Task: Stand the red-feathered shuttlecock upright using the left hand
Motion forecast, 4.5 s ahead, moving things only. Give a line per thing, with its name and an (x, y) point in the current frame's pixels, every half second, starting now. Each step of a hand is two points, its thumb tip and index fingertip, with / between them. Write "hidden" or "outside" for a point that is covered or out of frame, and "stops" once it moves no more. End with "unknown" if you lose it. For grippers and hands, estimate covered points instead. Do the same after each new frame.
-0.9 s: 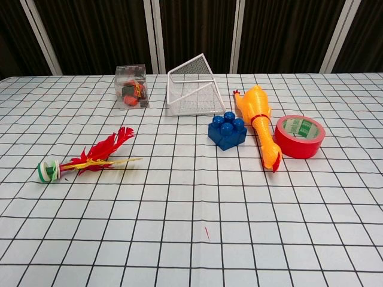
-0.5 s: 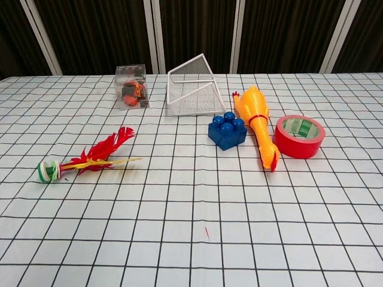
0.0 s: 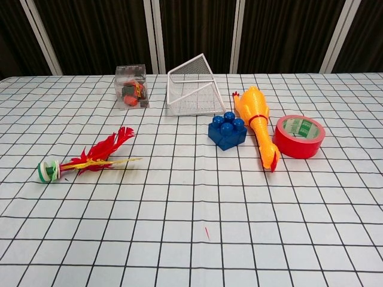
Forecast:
red-feathered shuttlecock: (89, 158) (89, 158) (89, 158) (89, 158) (88, 155) (87, 146) (83, 135) (81, 135) (74, 136) (75, 136)
left robot hand: outside (60, 160)/(75, 125) (107, 168)/(114, 148) (122, 166)/(126, 157) (116, 150)/(118, 147) (91, 116)/(94, 108) (61, 102)/(64, 91) (58, 107)/(62, 88) (54, 129)/(65, 83) outside

